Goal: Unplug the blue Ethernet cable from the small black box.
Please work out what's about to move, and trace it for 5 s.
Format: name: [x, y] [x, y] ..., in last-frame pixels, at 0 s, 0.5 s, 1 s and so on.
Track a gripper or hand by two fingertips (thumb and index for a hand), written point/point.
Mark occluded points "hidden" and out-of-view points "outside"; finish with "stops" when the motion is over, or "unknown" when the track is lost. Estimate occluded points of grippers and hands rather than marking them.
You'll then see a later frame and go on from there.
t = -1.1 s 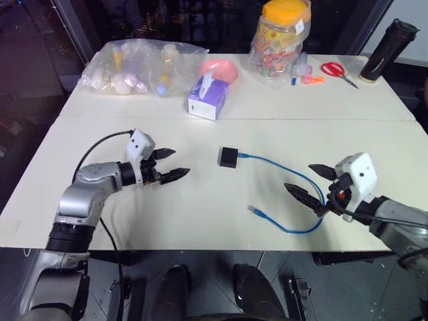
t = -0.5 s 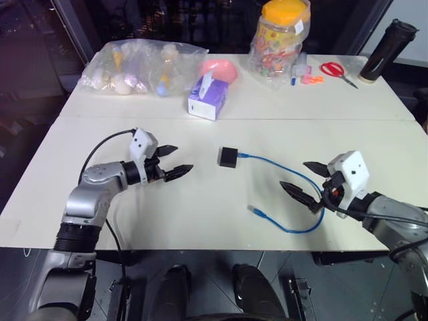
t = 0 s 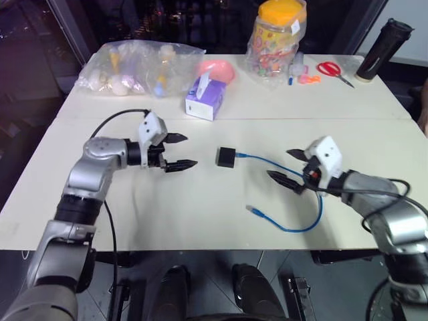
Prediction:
small black box: [226, 157] [221, 157] [223, 148] [228, 123] [225, 126] [225, 125] [225, 122] [226, 119] [230, 118] [229, 120] [224, 120]
blue Ethernet cable: [285, 193] [280, 193] [280, 188] [283, 170] [282, 171] [281, 171] [278, 168] [279, 165] [291, 160] stops
left gripper: [188, 138]/[198, 162] [185, 142]/[196, 165] [183, 127]/[198, 144] [211, 106]/[222, 112] [226, 109]/[232, 113] [225, 110]/[230, 114] [225, 114]/[229, 117] [226, 116]/[229, 119] [229, 114]/[233, 115] [228, 116]/[231, 118] [223, 117]/[226, 118]
right gripper: [286, 151]/[266, 171] [240, 146]/[231, 162] [238, 144]/[236, 148] [243, 115]/[242, 122] [241, 119]/[239, 125] [242, 116]/[240, 124] [251, 106]/[243, 123] [258, 102]/[246, 120] [254, 114]/[249, 112] [246, 109]/[241, 109] [244, 108]/[240, 108]
human hand: outside [422, 130]/[420, 135] [423, 131]/[421, 136] [419, 129]/[420, 134] [417, 129]/[426, 136] [415, 127]/[426, 142] outside outside outside [419, 130]/[423, 134] outside

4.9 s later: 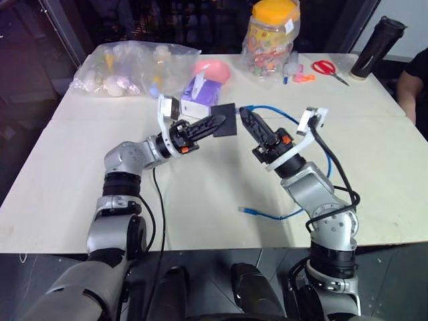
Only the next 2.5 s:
small black box: [224, 120] [224, 120] [224, 120] [223, 120] [220, 118] [214, 112]
blue Ethernet cable: [290, 161] [286, 161] [282, 161] [282, 161] [289, 163] [316, 171]
left gripper: [223, 117]/[226, 118] [223, 117]/[226, 118] [223, 117]/[226, 118] [222, 116]/[226, 117] [219, 114]/[222, 116] [211, 110]/[213, 112]
right gripper: [244, 108]/[240, 108] [241, 107]/[237, 107] [239, 106]/[235, 106] [239, 107]/[235, 106] [249, 109]/[245, 109] [292, 113]/[289, 112]

